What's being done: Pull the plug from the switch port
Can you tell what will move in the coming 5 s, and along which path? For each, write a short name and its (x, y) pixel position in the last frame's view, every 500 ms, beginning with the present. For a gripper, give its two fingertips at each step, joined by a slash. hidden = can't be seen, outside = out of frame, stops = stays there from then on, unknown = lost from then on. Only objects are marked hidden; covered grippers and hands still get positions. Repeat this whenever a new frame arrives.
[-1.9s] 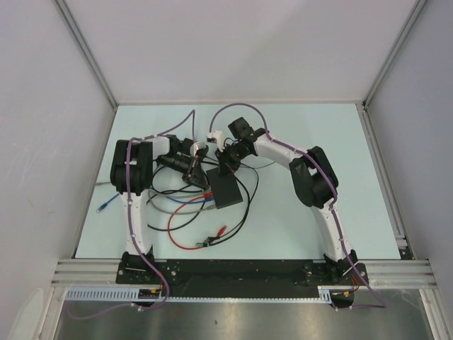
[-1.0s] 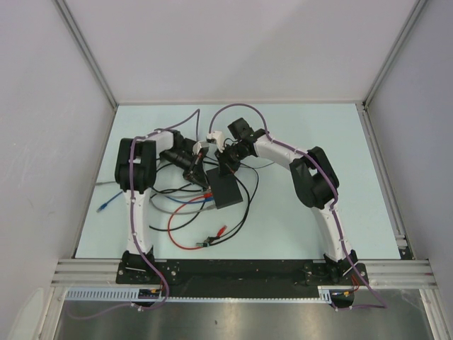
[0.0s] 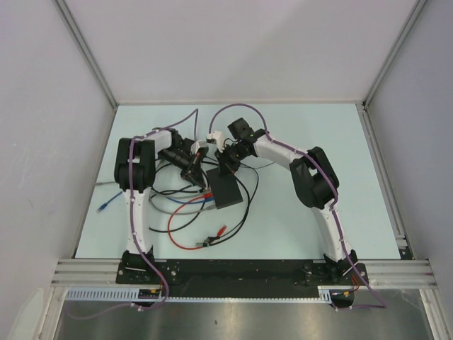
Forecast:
blue ethernet cable: (155, 198) (155, 198) (155, 198) (160, 194) stops
grey ethernet cable: (172, 194) (172, 194) (172, 194) (176, 188) stops
robot's left gripper: (205, 187)/(205, 187) (190, 173)/(194, 174) (180, 183)/(186, 187) (182, 187)/(182, 187) (171, 166)/(171, 166) (189, 157)/(194, 161) (206, 180)/(211, 181) (212, 182)/(216, 182) (214, 183)/(216, 184) (214, 186)/(217, 186) (215, 187)/(217, 187)
robot's right gripper: (221, 176)/(221, 176) (221, 176)/(221, 176) (221, 176)/(221, 176) (236, 168)/(236, 168) (232, 173)/(232, 173) (234, 172)/(234, 172) (235, 176)/(235, 176) stops

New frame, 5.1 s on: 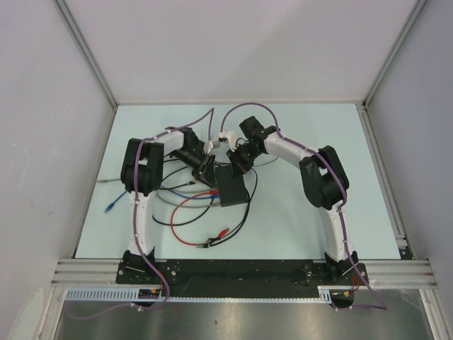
grey ethernet cable: (157, 185) (157, 186) (158, 186) (158, 186) (159, 187) (158, 187) (156, 186) (154, 185) (150, 190) (146, 181) (134, 170)
robot's left gripper: (215, 187)/(217, 187) (216, 189)/(218, 188) (217, 189)/(218, 189) (218, 190)/(219, 190) (219, 191)/(219, 191) (218, 191)/(219, 191) (215, 190)/(215, 190) (211, 189)/(211, 189) (205, 192)/(205, 192) (196, 157)/(196, 157) (169, 130)/(169, 130)

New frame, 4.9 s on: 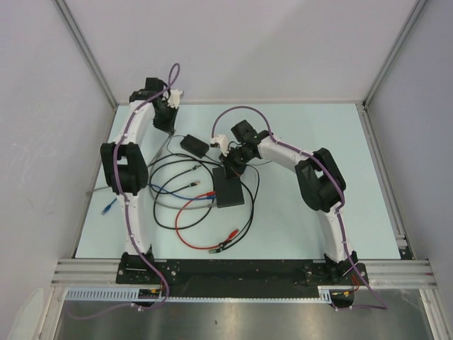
robot's left gripper: (172, 134)/(172, 134) (165, 113)/(178, 114) (197, 161)/(203, 161) (208, 185)/(211, 184) (212, 193)/(215, 193) (215, 192)/(218, 192) (216, 192)/(217, 192) (216, 192)/(216, 192) (214, 193)/(216, 193) (215, 195)/(216, 194) (216, 196)/(217, 196)
robot's right gripper: (227, 179)/(227, 179) (227, 179)/(227, 179) (228, 179)/(228, 179) (236, 183)/(236, 183) (235, 184)/(235, 184) stops

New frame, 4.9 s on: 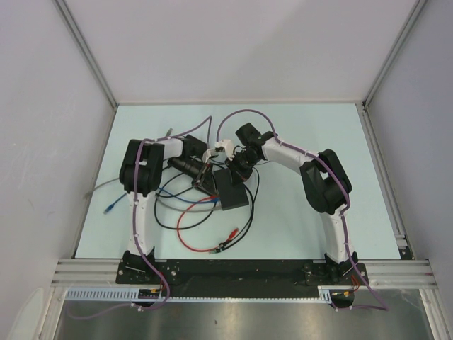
red ethernet cable: (204, 224) (206, 225) (205, 224) (205, 223) (204, 224) (204, 225) (204, 225) (204, 226) (204, 225) (202, 229) (192, 208)
robot's left gripper: (216, 196)/(217, 196) (219, 197)/(219, 197) (216, 196)/(216, 196) (214, 193)/(214, 193) (212, 196)/(212, 196) (211, 197)/(213, 195) (214, 197)/(215, 197) (215, 197)/(215, 197) (213, 196)/(213, 196) (205, 202)/(205, 202) (196, 170)/(196, 170)

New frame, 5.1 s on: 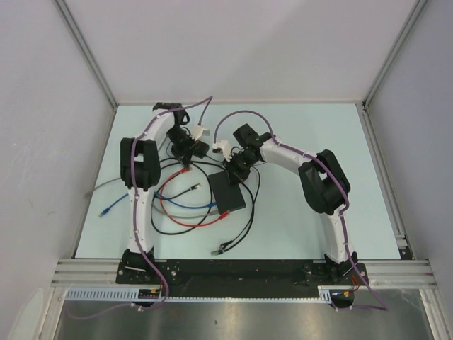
robot's left gripper: (188, 168)/(188, 168) (194, 157)/(200, 160) (205, 187)/(208, 187) (215, 181)/(219, 180) (213, 184)/(216, 184) (215, 196)/(217, 196) (215, 199)/(217, 198) stops

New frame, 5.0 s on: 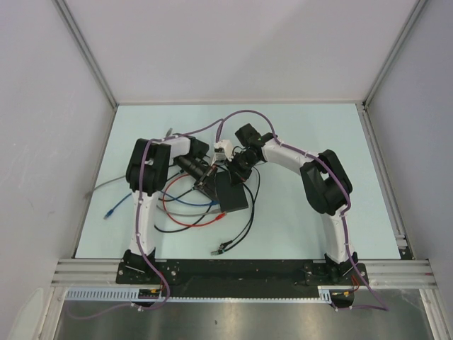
black network switch: (231, 191) (229, 191) (224, 189) (224, 191) (224, 192) (225, 192) (226, 193) (226, 193) (223, 194) (220, 193) (220, 191)
blue ethernet cable: (161, 201) (160, 200) (156, 195) (155, 198) (154, 199) (155, 199) (156, 200) (156, 200) (153, 200) (150, 199) (150, 198)
robot's left gripper: (217, 201)/(217, 201) (215, 199)/(215, 199) (210, 196)/(210, 196) (204, 197)/(204, 197) (202, 194)/(204, 193) (208, 201)/(210, 200) (213, 204)/(213, 204) (212, 203)/(212, 203) (210, 202)/(210, 202) (200, 196)/(200, 196) (201, 199)/(201, 199)

